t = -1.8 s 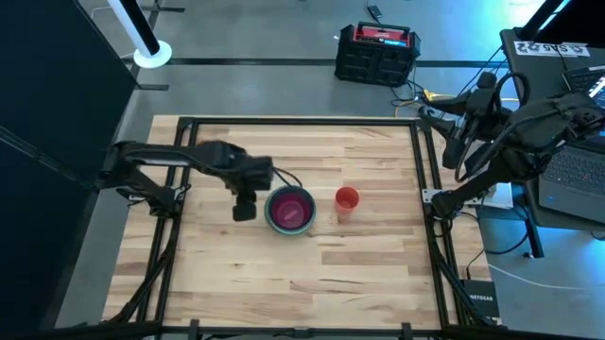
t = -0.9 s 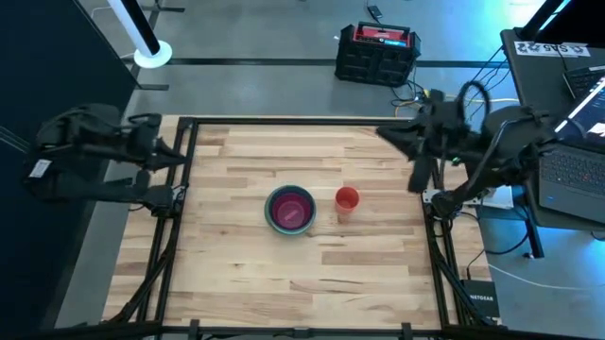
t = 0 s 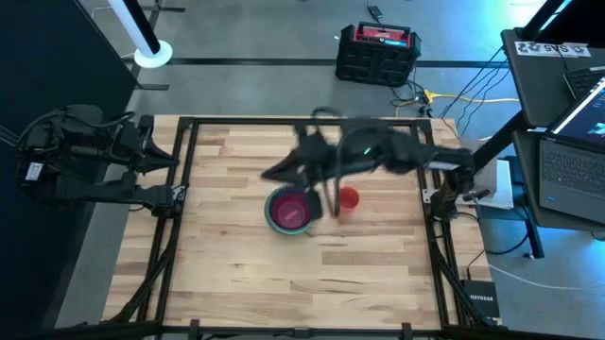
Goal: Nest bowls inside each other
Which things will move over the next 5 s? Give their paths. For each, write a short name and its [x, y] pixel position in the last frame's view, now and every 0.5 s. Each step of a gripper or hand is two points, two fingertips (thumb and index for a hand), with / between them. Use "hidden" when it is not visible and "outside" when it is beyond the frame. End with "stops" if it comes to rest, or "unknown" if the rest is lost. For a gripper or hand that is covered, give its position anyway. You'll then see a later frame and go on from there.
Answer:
robot's left gripper: [180, 162]/[180, 162] [181, 160]/[181, 160] [181, 155]/[181, 155] [182, 152]/[182, 152] [178, 139]/[178, 139] [175, 133]/[175, 133] [176, 134]/[176, 134] [176, 135]/[176, 135] [177, 136]/[177, 136] [185, 144]/[185, 144] [195, 156]/[195, 156]
robot's right gripper: [281, 167]/[281, 167] [375, 115]/[375, 115] [429, 113]/[429, 113] [415, 144]/[415, 144] [398, 158]/[398, 158] [390, 170]/[390, 170] [381, 180]/[381, 180] [380, 183]/[380, 183] [374, 193]/[374, 193] stops

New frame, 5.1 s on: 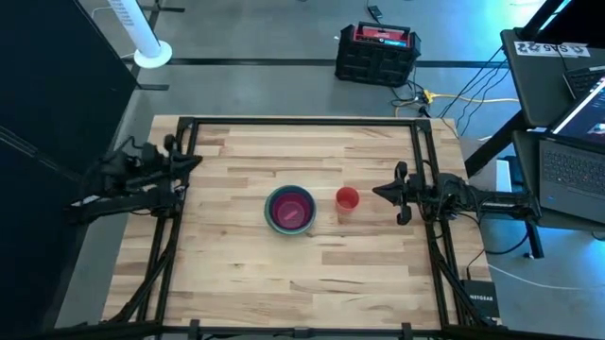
robot's left gripper: [200, 158]/[200, 158] [221, 171]/[221, 171] [231, 177]/[231, 177] [234, 179]/[234, 179] [234, 179]/[234, 179] [234, 179]/[234, 179] [234, 183]/[234, 183] [233, 197]/[233, 197] [234, 191]/[234, 191] stops

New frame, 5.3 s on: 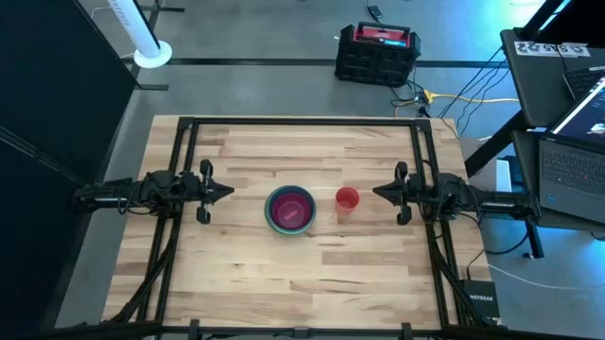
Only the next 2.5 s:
human hand: outside outside outside [602, 249]/[589, 230] [599, 235]/[582, 207] [596, 233]/[580, 207]

